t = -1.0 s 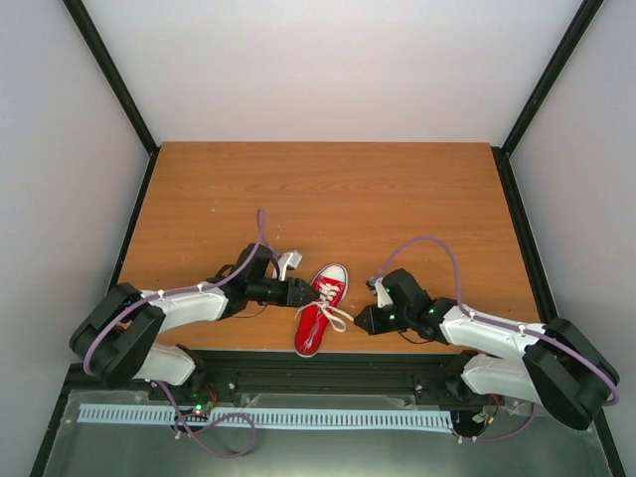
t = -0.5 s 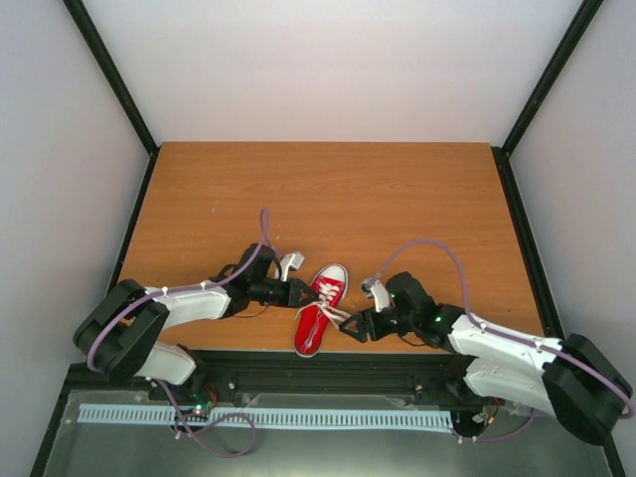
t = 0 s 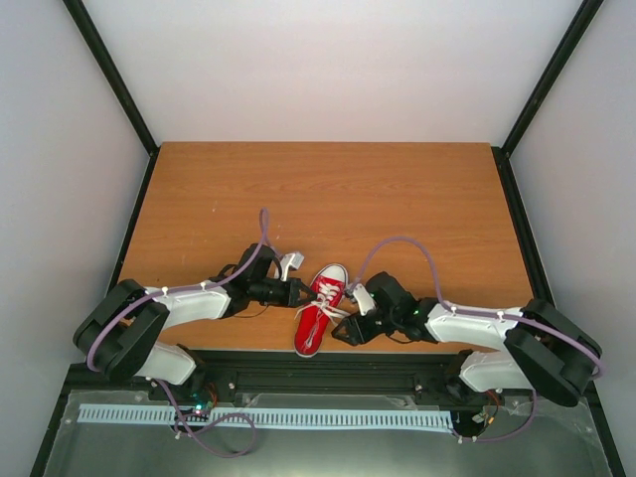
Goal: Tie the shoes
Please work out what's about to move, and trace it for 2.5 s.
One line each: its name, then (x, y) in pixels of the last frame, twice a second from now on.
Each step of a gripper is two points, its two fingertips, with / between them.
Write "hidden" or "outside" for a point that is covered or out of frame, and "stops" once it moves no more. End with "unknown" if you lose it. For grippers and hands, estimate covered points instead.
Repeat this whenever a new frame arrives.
robot's left gripper: (316, 297)/(316, 297) (316, 297)/(316, 297) (312, 293)/(312, 293) (306, 289)/(306, 289) (300, 288)/(300, 288) (289, 288)/(308, 285)
robot's right gripper: (333, 334)/(345, 328) (332, 327)/(344, 321) (340, 325)/(341, 325) (344, 334)/(344, 333) (344, 337)/(345, 337) (342, 340)/(359, 335)

